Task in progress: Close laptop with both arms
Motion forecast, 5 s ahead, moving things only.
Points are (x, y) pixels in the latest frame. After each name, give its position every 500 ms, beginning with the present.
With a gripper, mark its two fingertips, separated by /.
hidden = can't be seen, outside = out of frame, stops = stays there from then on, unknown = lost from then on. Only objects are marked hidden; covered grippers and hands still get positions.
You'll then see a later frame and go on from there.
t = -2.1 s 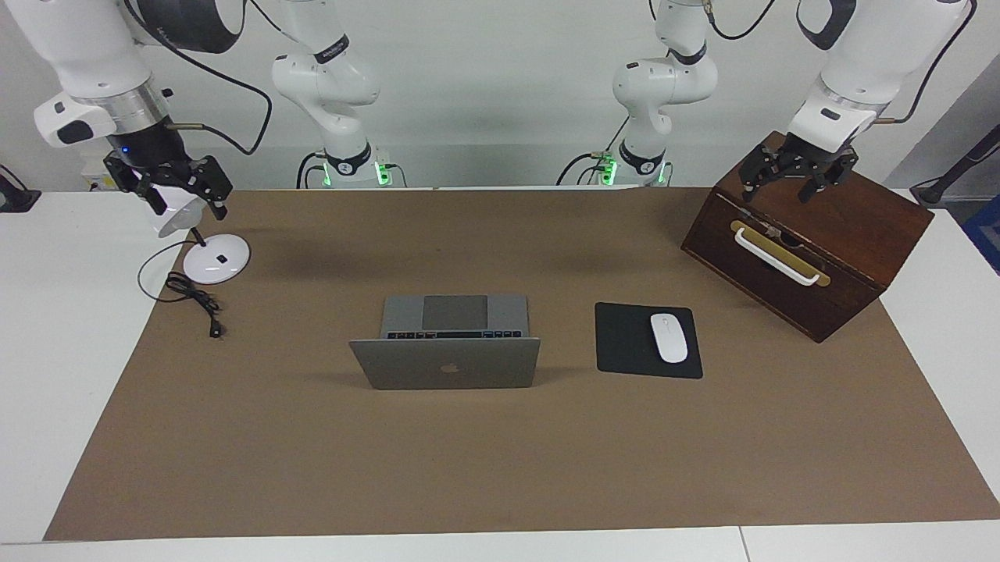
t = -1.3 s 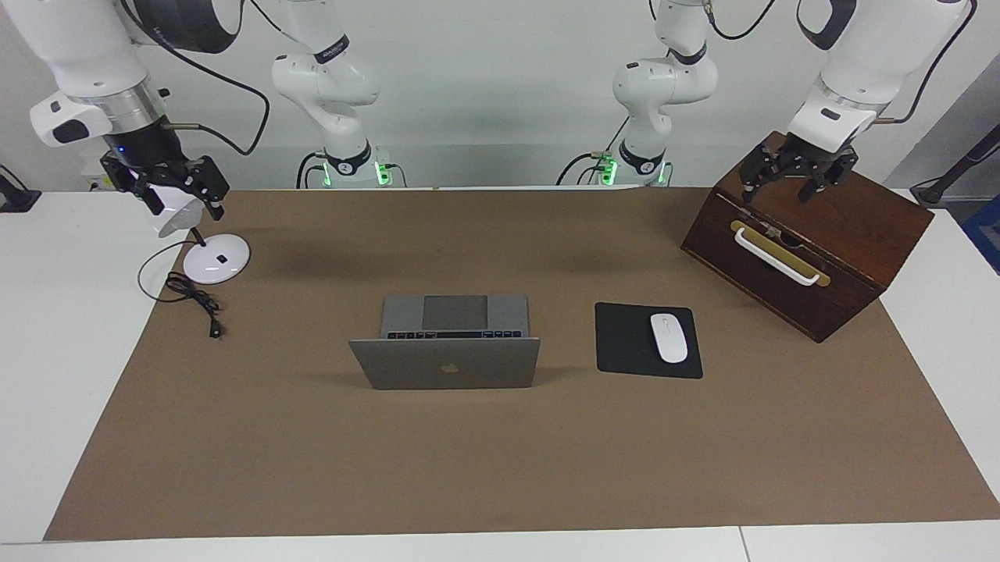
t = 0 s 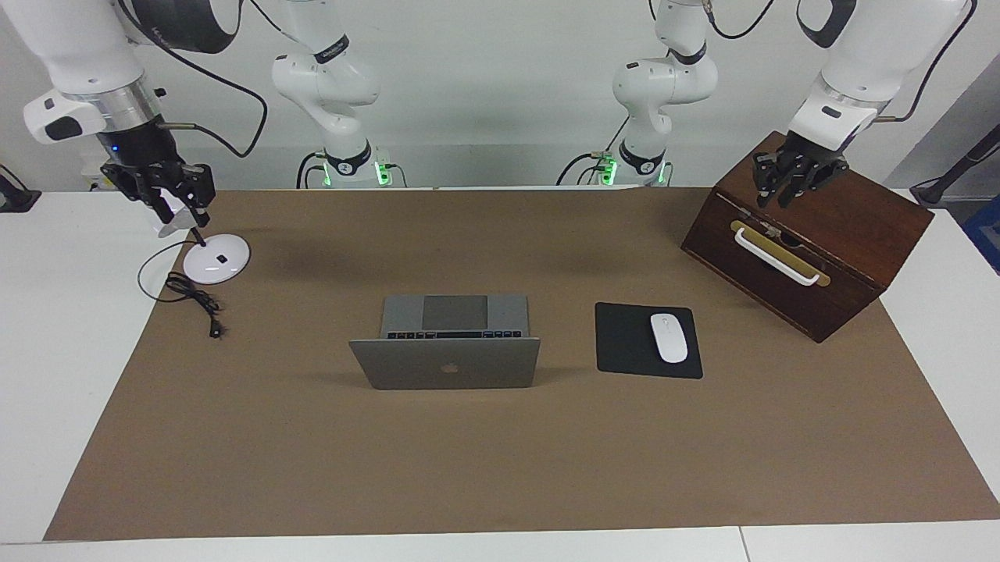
robot's left gripper: (763, 202)/(784, 201) (778, 208)/(778, 208) (754, 234)/(755, 234) (683, 250)/(684, 250) (615, 261)/(615, 261) (566, 291)/(566, 291) (539, 303)/(539, 303) (515, 301)/(516, 301) stops
robot's right gripper: (169, 220)/(203, 223) (183, 226)/(183, 226) (170, 251)/(171, 251) (201, 300)/(201, 300) (298, 314)/(299, 314) (369, 329)/(369, 329) (411, 321)/(411, 321) (420, 348)/(420, 348) (443, 358)/(444, 358) (443, 363)/(444, 363) (438, 365)/(439, 365)

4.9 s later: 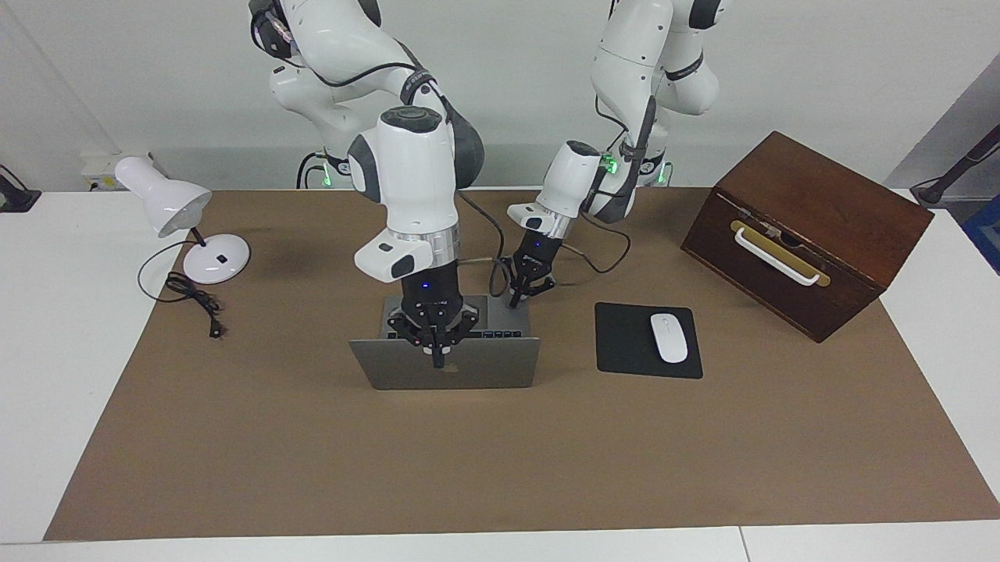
robot's right gripper: (438, 365)/(438, 365) (437, 363)/(438, 363) (439, 354)/(440, 354) (443, 336)/(444, 336) (435, 324)/(435, 324) (420, 305)/(421, 306) (426, 309)/(427, 309) stops

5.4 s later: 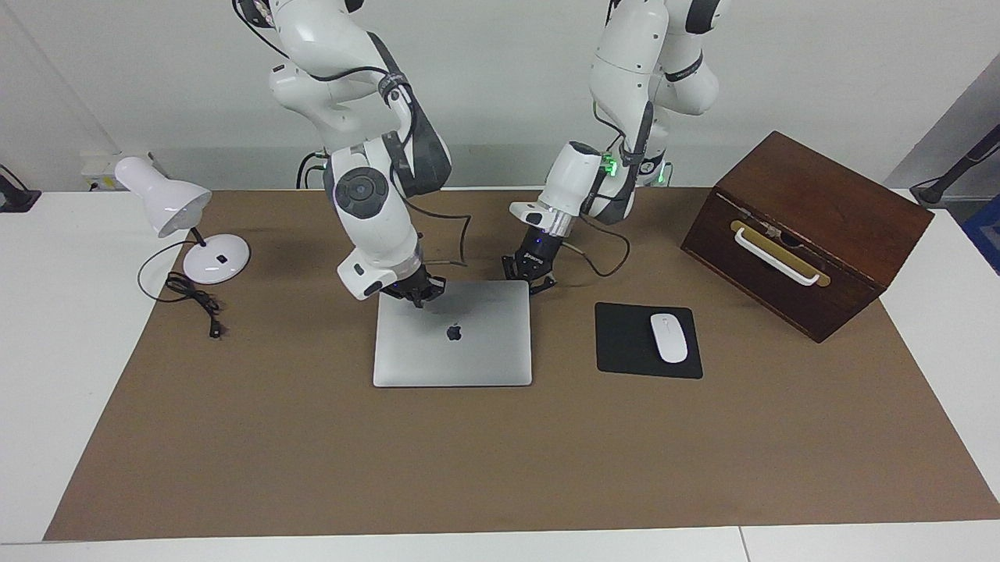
robot's left gripper: (513, 307)/(513, 307) (521, 305)/(521, 306) (538, 288)/(538, 288) (570, 252)/(570, 252) (616, 217)/(616, 217) (690, 204)/(705, 206) (767, 183)/(817, 185) (790, 203)/(842, 204) (781, 226)/(833, 226) (774, 226)/(827, 226) (772, 225)/(826, 225)
robot's right gripper: (419, 305)/(420, 305) (411, 302)/(411, 302) (374, 292)/(375, 292) (281, 289)/(281, 289) (222, 233)/(226, 233) (180, 189)/(231, 193) (175, 194)/(231, 198) (188, 203)/(242, 207) (192, 200)/(246, 204) (182, 201)/(236, 206) (178, 201)/(232, 206)

